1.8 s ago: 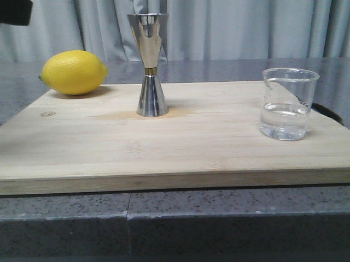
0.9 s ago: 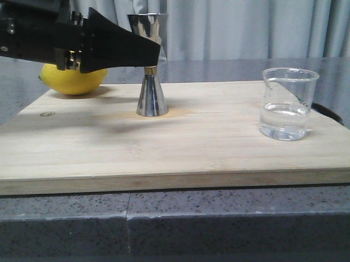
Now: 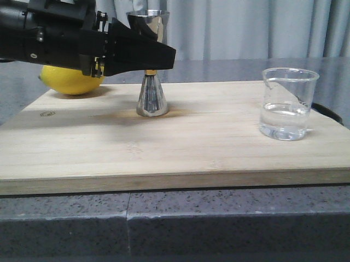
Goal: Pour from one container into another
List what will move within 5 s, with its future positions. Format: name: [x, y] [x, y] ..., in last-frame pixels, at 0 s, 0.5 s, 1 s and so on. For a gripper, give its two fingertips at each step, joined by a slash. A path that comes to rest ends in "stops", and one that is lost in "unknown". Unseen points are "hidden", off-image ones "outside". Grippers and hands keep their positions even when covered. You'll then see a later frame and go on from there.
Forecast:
steel double-cone jigger: [150, 64] [154, 55] [155, 51] stops
small clear glass beaker: [287, 104] [287, 104] [287, 104] [287, 104] [287, 104] [287, 104] [287, 104] [291, 103] [289, 97] hidden hidden
robot's left gripper: [176, 61]/[182, 60] [181, 44]/[186, 44] stops
robot's right gripper: outside outside outside outside [348, 32]/outside [308, 82]/outside [261, 110]/[312, 87] [253, 119]/[296, 101] [261, 115]/[288, 104] [214, 37]/[242, 32] outside

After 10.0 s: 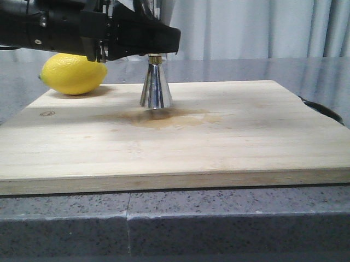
small clear glass beaker: hidden hidden hidden [267, 49] [265, 67] [270, 73] [275, 72] stops
robot's right gripper: outside outside [273, 15]/[297, 8] [253, 60]/[272, 56] [250, 79]/[268, 72] [255, 85]/[273, 79] [258, 92]/[281, 84] [259, 70]/[294, 65] [285, 56]/[329, 54] [337, 19]/outside [338, 17]/outside

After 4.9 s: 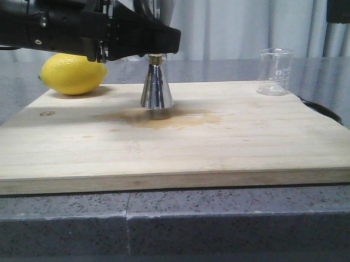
steel double-cone jigger: [155, 52] [155, 52] [155, 52] [155, 61] [155, 66] stops
robot's left gripper: [181, 43]/[186, 42] [181, 43]/[186, 42] [182, 42]/[186, 43] [181, 46]/[186, 48] [183, 60]/[187, 62] [168, 58]/[178, 60] [98, 11]/[111, 11] outside outside stops
robot's right gripper: [338, 17]/outside [338, 18]/outside [338, 18]/outside [338, 18]/outside [336, 18]/outside outside outside outside outside stops

